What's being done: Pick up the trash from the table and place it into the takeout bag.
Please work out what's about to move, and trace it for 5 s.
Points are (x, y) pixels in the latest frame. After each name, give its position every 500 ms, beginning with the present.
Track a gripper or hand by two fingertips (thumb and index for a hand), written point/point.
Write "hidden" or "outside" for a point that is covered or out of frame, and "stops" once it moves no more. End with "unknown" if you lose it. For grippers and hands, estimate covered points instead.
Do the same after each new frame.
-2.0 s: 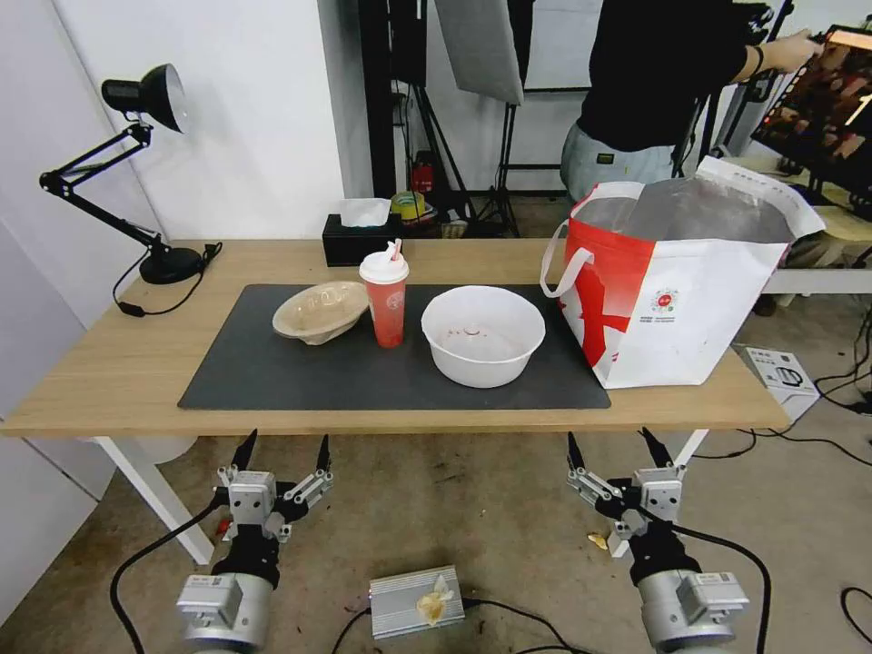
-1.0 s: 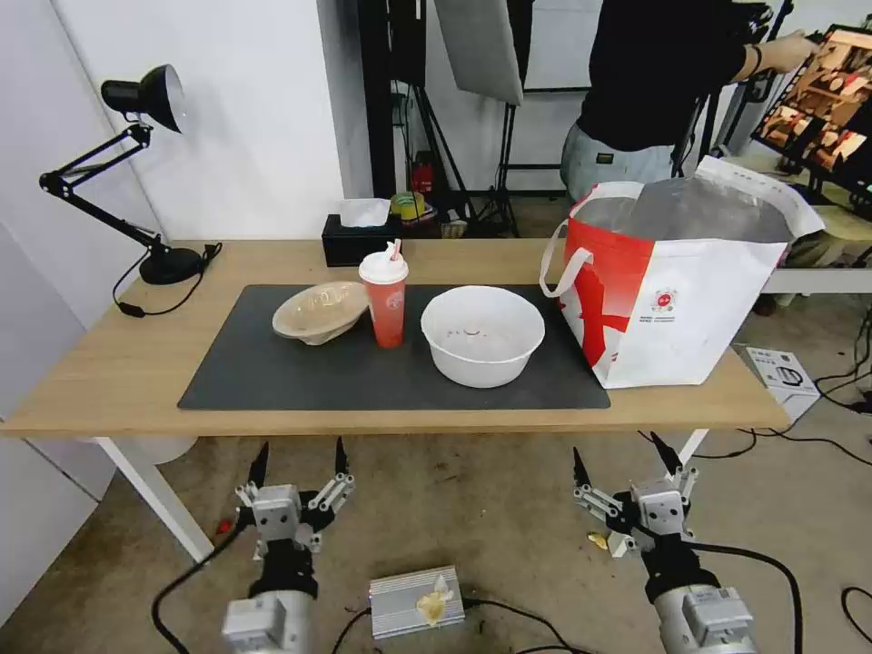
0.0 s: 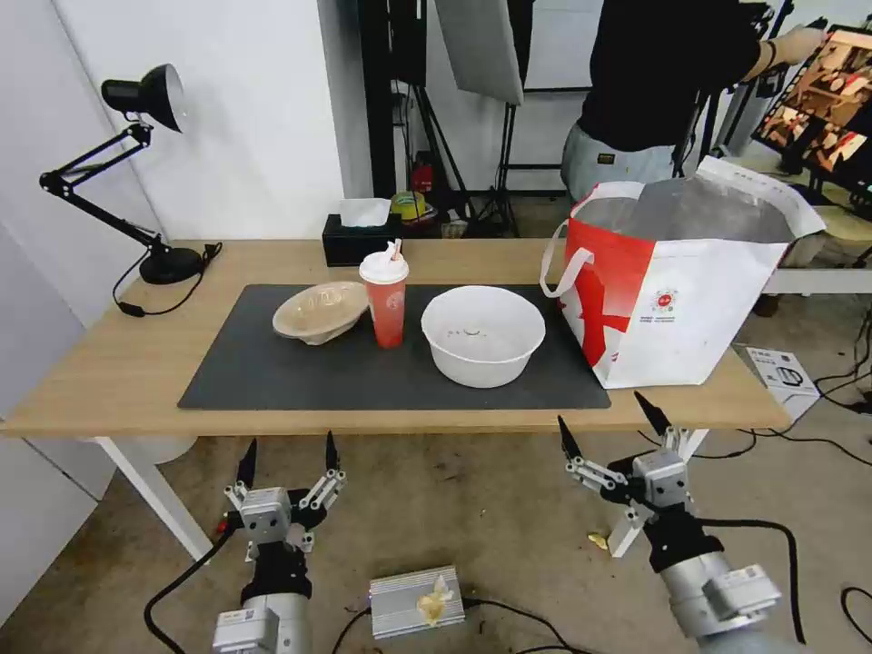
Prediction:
person's hand: (822, 42)/(822, 30) (826, 38)/(830, 25) (837, 27)/(841, 12) outside outside outside outside outside outside outside outside
robot's left gripper: (253, 446)/(331, 436) (251, 448)/(329, 437) (261, 452)/(337, 441) (252, 451)/(329, 439) (255, 454)/(330, 442) (245, 454)/(322, 442) (247, 457)/(322, 445) (244, 457)/(320, 444) stops
robot's right gripper: (638, 396)/(561, 419) (614, 362)/(544, 397) (571, 319)/(517, 369) (538, 291)/(499, 350) (514, 276)/(493, 338) (489, 289)/(486, 350) (479, 312)/(485, 370) (476, 338)/(484, 394) (482, 342)/(489, 394) (490, 337)/(494, 385) (490, 348)/(494, 387)

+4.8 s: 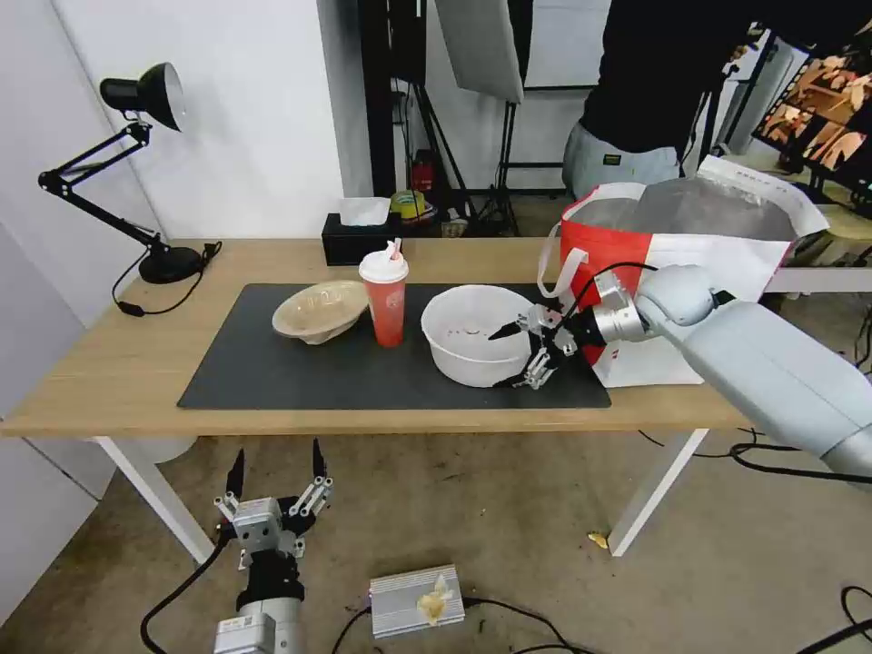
white plastic bowl: (482, 335) (485, 334) (485, 334) (485, 338) (493, 317) (486, 285) (482, 232) (513, 185) (555, 147) (619, 159) (646, 180)
robot's left gripper: (240, 457)/(317, 444) (239, 456)/(316, 443) (239, 456)/(315, 442) (238, 455)/(314, 441) (233, 452)/(310, 439) (231, 450)/(309, 437) (227, 448)/(306, 434) stops
robot's right gripper: (492, 339)/(496, 386) (488, 359)/(491, 382) (492, 377)/(492, 377) (490, 376)/(490, 376) (494, 340)/(494, 341) (490, 314)/(490, 315) (486, 259)/(486, 260) (509, 189)/(509, 189) (558, 163)/(558, 163) (617, 172)/(617, 172) (640, 189)/(640, 189)

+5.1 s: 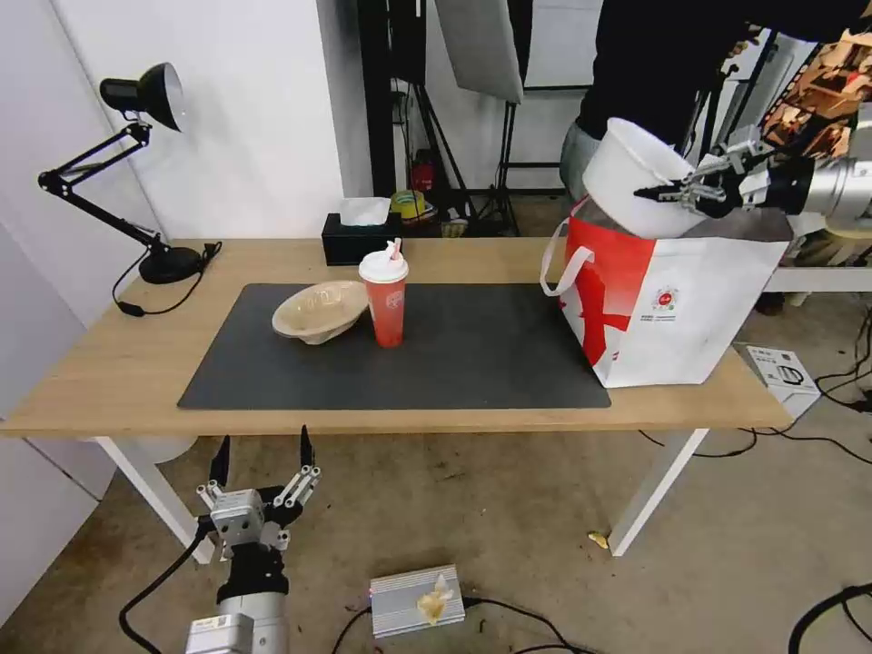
white plastic bowl: (649, 183) (639, 215) (634, 221) hidden hidden hidden hidden hidden hidden hidden hidden
person's hand: outside outside outside outside outside outside (858, 14)/(864, 3) (846, 28)/(852, 19) (824, 52)/(832, 45) (816, 53)/(815, 44) (815, 52)/(812, 42)
robot's right gripper: (639, 196)/(639, 196) (627, 228)/(627, 228) (620, 228)/(618, 233) (640, 202)/(629, 230) (658, 195)/(642, 237) (663, 137)/(627, 176) (643, 182)/(579, 209) (646, 284)/(576, 290) (626, 383)/(556, 387) (634, 422)/(560, 425) (645, 431)/(569, 431)

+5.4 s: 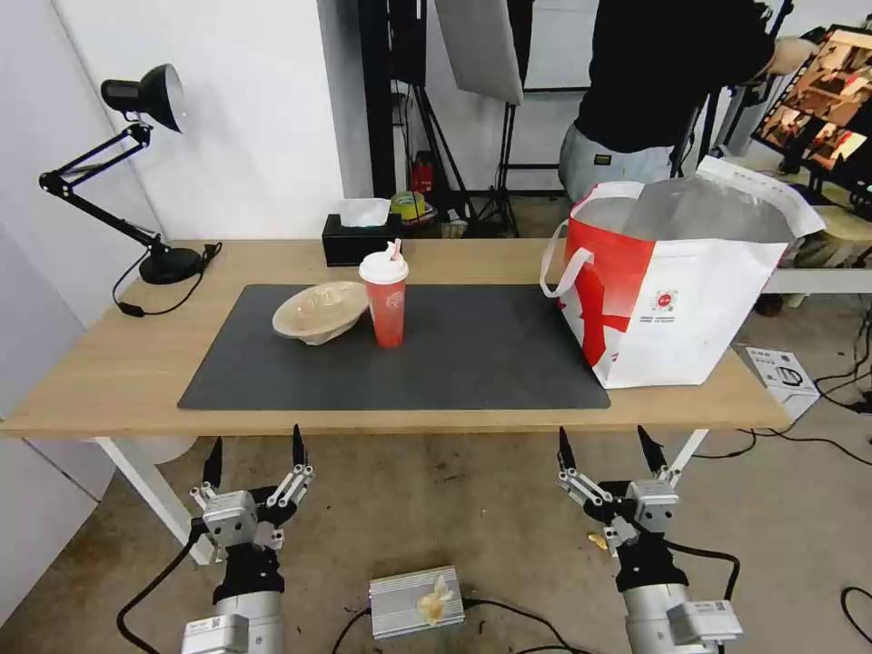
person's hand: (815, 52)/(812, 41) (821, 41)/(821, 29) (827, 30)/(830, 18) outside outside outside outside (836, 35)/(838, 25) (840, 33)/(843, 22) stops
robot's left gripper: (218, 444)/(298, 429) (217, 444)/(296, 429) (218, 441)/(297, 427) (214, 446)/(293, 430) (202, 447)/(282, 430) (203, 449)/(282, 432) (204, 451)/(283, 433) (204, 453)/(283, 436) stops
robot's right gripper: (639, 428)/(563, 429) (586, 381)/(519, 402) (548, 332)/(485, 367) (483, 306)/(427, 339) (439, 297)/(385, 325) (419, 288)/(366, 313) (419, 292)/(367, 314) (426, 302)/(373, 320) (424, 286)/(371, 299) (406, 281)/(353, 291) (405, 282)/(353, 290)

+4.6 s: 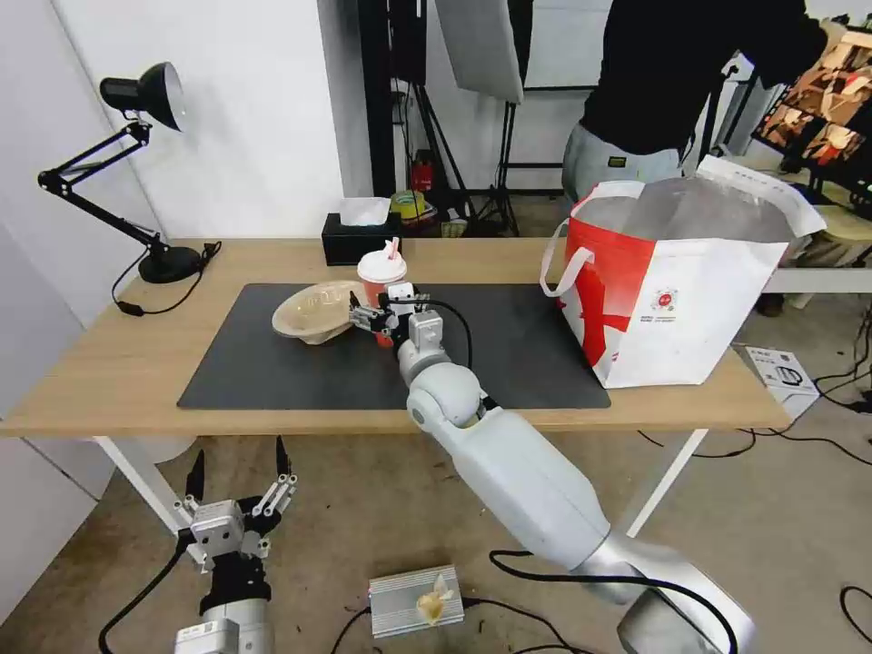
red cup with white lid: (384, 294) (386, 294) (386, 294) (388, 293) (411, 270) (473, 232) (561, 184) (650, 136) (681, 137) (674, 170) (666, 203)
robot's left gripper: (200, 458)/(281, 441) (203, 459)/(283, 442) (203, 461)/(283, 444) (205, 463)/(284, 446) (203, 462)/(283, 445) (204, 458)/(285, 440) (214, 453)/(294, 437) (218, 449)/(299, 435) (222, 449)/(303, 436) stops
robot's right gripper: (405, 283)/(352, 292) (407, 283)/(355, 291) (406, 286)/(355, 293) (404, 286)/(369, 291) (406, 267)/(396, 268) (455, 223)/(453, 223) (559, 175)/(557, 175) (658, 118)/(655, 118) (691, 132)/(688, 132) (681, 180)/(679, 180) (661, 217)/(659, 217)

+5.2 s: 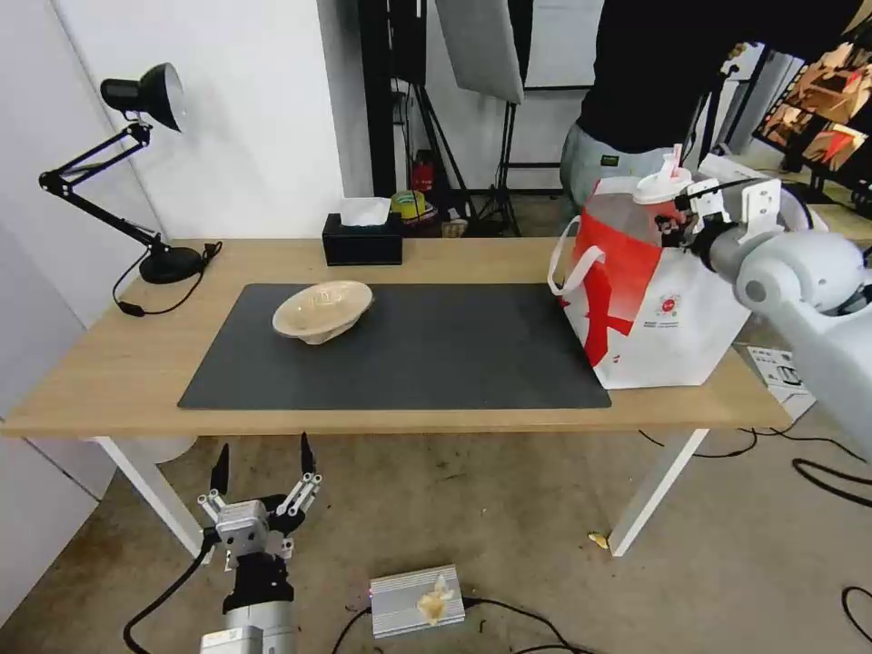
red cup with white lid: (664, 217) (683, 187) (677, 192) (665, 199) (648, 207) hidden hidden hidden hidden hidden hidden
robot's left gripper: (225, 451)/(306, 437) (227, 449)/(308, 435) (226, 448)/(307, 434) (228, 449)/(309, 435) (229, 448)/(309, 435) (225, 449)/(305, 435) (226, 447)/(305, 433) (222, 447)/(303, 432) (226, 442)/(306, 427) (213, 440)/(295, 424) (170, 443)/(258, 420)
robot's right gripper: (665, 213)/(664, 214) (678, 186)/(677, 187) (667, 193)/(666, 193) (653, 201)/(652, 202) (662, 180)/(641, 201) (670, 163)/(626, 212) (666, 155)/(623, 207) (661, 153)/(618, 205) (733, 111)/(659, 155) (733, 143)/(643, 155) (667, 241)/(585, 244)

